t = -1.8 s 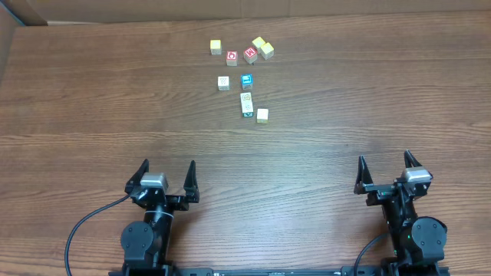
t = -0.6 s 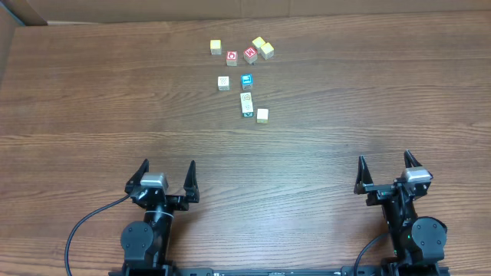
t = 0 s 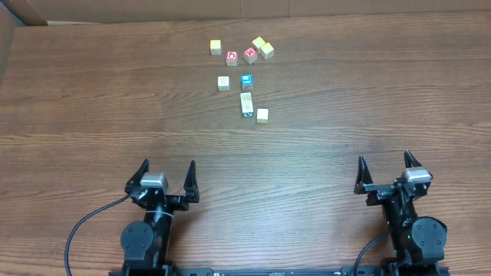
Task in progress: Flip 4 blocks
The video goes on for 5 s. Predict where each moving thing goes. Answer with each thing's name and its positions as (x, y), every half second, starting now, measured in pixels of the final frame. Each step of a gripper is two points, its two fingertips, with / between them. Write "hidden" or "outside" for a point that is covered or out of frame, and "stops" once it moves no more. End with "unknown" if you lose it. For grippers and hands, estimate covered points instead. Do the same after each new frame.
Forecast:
robot's left gripper: (150, 161)/(190, 163) (150, 161)/(190, 163) (150, 161)/(190, 163) (150, 161)/(190, 163) (150, 161)/(190, 163) (150, 161)/(190, 163) (156, 161)/(195, 164) (153, 166)/(194, 172) (133, 151)/(181, 155) (150, 145)/(193, 139) (180, 148)/(181, 148)
robot's right gripper: (361, 157)/(404, 152) (361, 157)/(404, 152) (361, 157)/(404, 152) (361, 157)/(404, 152) (361, 157)/(404, 152) (361, 157)/(404, 152) (357, 159)/(398, 152) (368, 163)/(413, 152) (372, 140)/(419, 127) (324, 90)/(350, 93) (315, 101)/(323, 105)

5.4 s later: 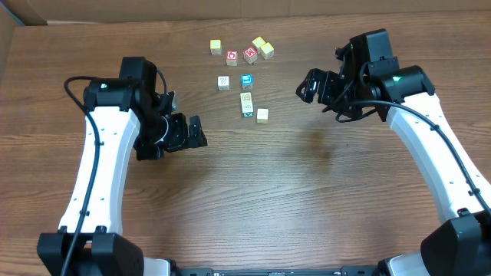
robot's left gripper: (166, 154)/(203, 144) (168, 153)/(205, 143) (161, 152)/(199, 140) (153, 150)/(191, 137) stops
robot's right gripper: (297, 92)/(330, 103) (280, 97)/(315, 103) (262, 104)/(294, 107) (255, 113)/(280, 112) (258, 111)/(278, 111) (262, 113)/(276, 113) (271, 118)/(280, 118) (266, 130)/(275, 130) (262, 148)/(270, 149) (252, 155)/(261, 155) (241, 158)/(270, 155)

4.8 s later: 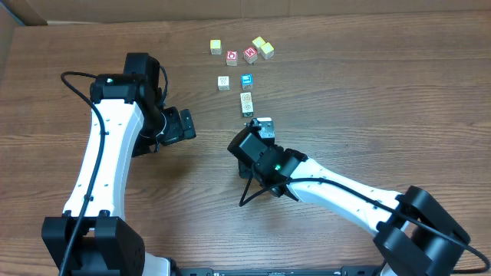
robot's right gripper: (244, 156)/(263, 154) (244, 160)/(271, 157) (258, 153)/(285, 152) (260, 157)/(281, 156) (262, 159)/(278, 158) (259, 160)/(272, 159) (257, 159)/(269, 158) (255, 160)/(266, 159) (251, 161)/(267, 159) (248, 160)/(269, 158) (243, 158)/(276, 154)

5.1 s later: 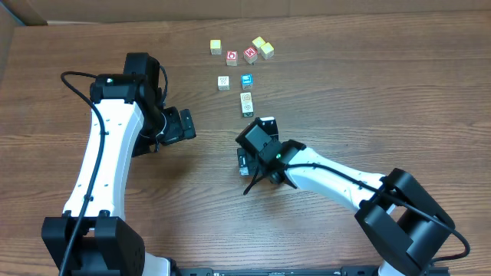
white block with teal side: (247, 110) hidden hidden hidden hidden hidden hidden (280, 163) (277, 169) stops
robot's right gripper: (245, 158)/(277, 154) (240, 100)/(271, 96) (236, 105)/(259, 101) (241, 109)/(260, 105) (244, 108)/(256, 106) (249, 100)/(259, 98) (274, 124)/(285, 124) (273, 156)/(290, 157) (283, 161)/(300, 164) (289, 171)/(289, 171) (283, 172)/(283, 172)

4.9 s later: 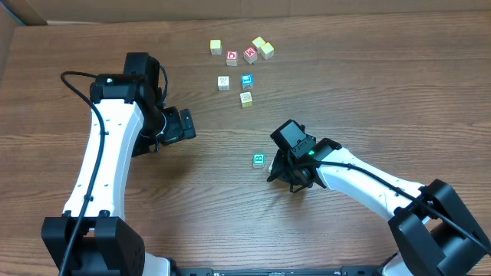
robot's right gripper: (283, 173)/(283, 173) (288, 173)/(288, 173) (280, 169)/(280, 169) (282, 166)/(282, 166) (275, 180)/(275, 180) (274, 174)/(274, 174) (272, 171)/(272, 171) (271, 169)/(271, 169) (271, 172)/(271, 172) (285, 151)/(285, 151) (279, 156)/(279, 156)

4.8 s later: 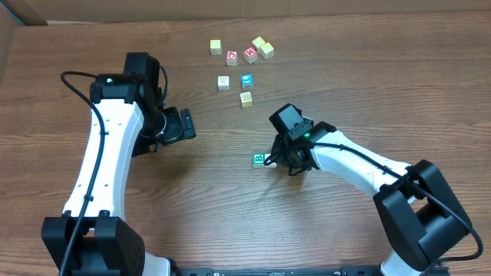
robot's right gripper: (284, 157)/(284, 157) (278, 157)/(278, 157) (278, 145)/(291, 147) (252, 89)/(287, 86) (244, 87)/(275, 83) (234, 98)/(260, 92) (240, 102)/(257, 98) (247, 94)/(255, 92) (231, 133)/(240, 132) (231, 159)/(240, 157) (230, 159)/(244, 157)

